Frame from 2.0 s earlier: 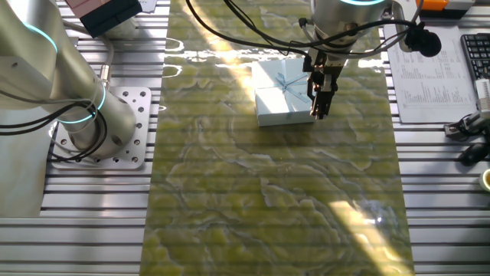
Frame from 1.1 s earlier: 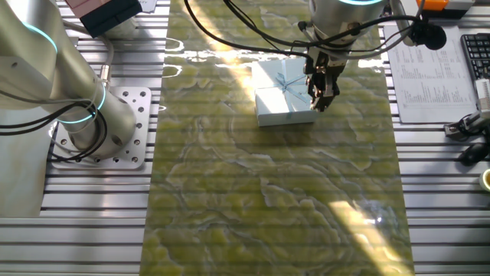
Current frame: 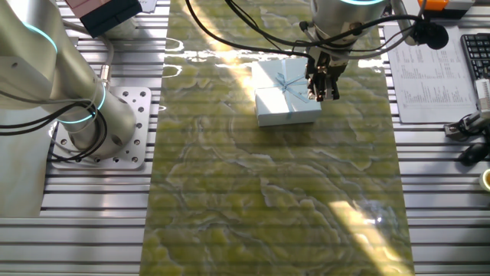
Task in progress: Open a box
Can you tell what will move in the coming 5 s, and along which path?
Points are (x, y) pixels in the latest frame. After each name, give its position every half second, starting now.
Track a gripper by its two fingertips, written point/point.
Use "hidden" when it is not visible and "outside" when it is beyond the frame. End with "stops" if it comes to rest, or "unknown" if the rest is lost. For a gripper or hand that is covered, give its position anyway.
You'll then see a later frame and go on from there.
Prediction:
gripper: (312, 96)/(312, 96) (312, 96)/(312, 96) (312, 96)/(312, 96) (312, 96)/(312, 96) (312, 96)/(312, 96) (313, 95)/(313, 95) (313, 94)/(313, 94) (312, 91)/(312, 91) (306, 85)/(306, 85) (303, 83)/(303, 83) (297, 86)/(297, 89)

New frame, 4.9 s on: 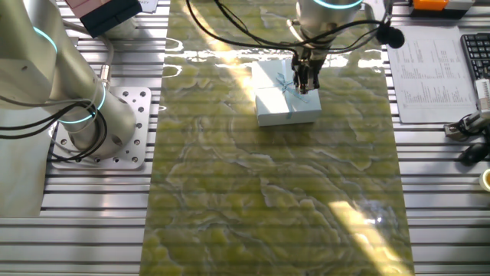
gripper: (297, 86)/(297, 89) (294, 80)/(296, 94) (294, 79)/(296, 93) (295, 79)/(297, 93) (293, 79)/(296, 93) (279, 72)/(282, 90) (279, 73)/(282, 93) (278, 76)/(282, 96) (279, 79)/(282, 95) (280, 85)/(280, 88) (280, 84)/(280, 84)

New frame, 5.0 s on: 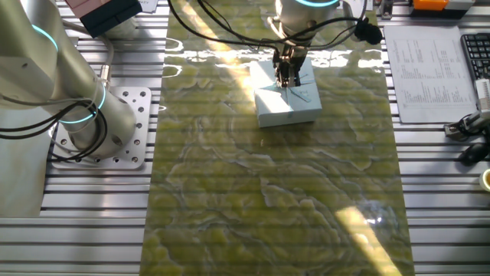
light blue box lid with ribbon bow: (285, 89) (284, 85) (285, 80) (286, 68) (296, 57) (303, 47) (304, 42) (303, 40) (303, 40) (297, 31) (289, 21)
gripper: (280, 84)/(280, 84) (279, 81)/(279, 81) (278, 75)/(278, 75) (281, 63)/(281, 63) (292, 52)/(292, 52) (298, 41)/(298, 41) (297, 36)/(297, 36) (297, 35)/(297, 35) (297, 36)/(297, 36) (289, 24)/(289, 24) (284, 20)/(284, 20)

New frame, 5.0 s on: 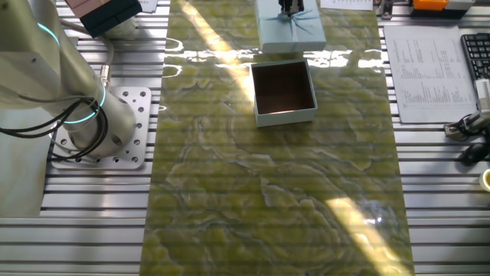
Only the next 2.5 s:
light blue box lid with ribbon bow: (289, 21) (288, 26) (288, 28) (288, 29) (287, 39) (286, 44)

